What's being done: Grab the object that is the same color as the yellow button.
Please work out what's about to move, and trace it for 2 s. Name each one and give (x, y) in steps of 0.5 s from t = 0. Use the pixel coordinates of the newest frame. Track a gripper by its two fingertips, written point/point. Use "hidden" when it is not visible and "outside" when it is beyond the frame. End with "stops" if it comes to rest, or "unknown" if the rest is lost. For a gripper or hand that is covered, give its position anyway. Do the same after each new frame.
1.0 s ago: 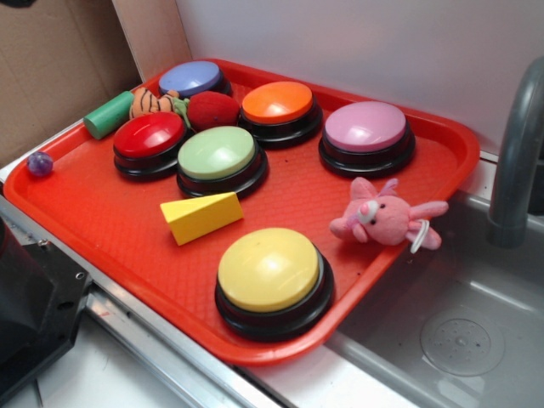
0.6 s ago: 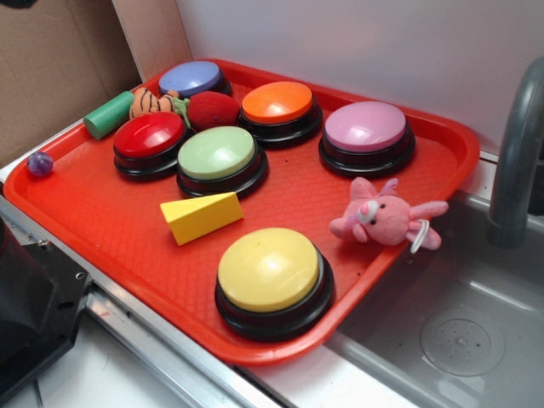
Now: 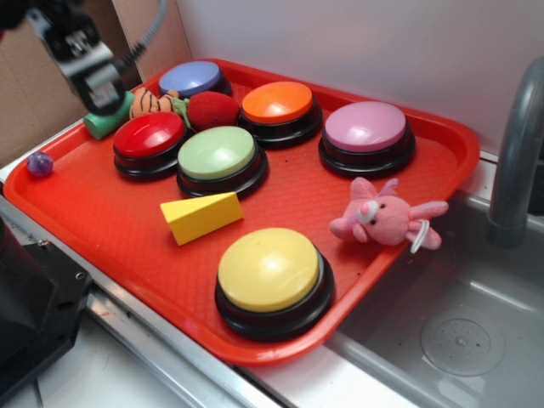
robot's right gripper: (86, 74)/(114, 102) (151, 145)/(177, 175) (163, 179)/(192, 211) (174, 205)/(203, 237) (171, 208)/(195, 232)

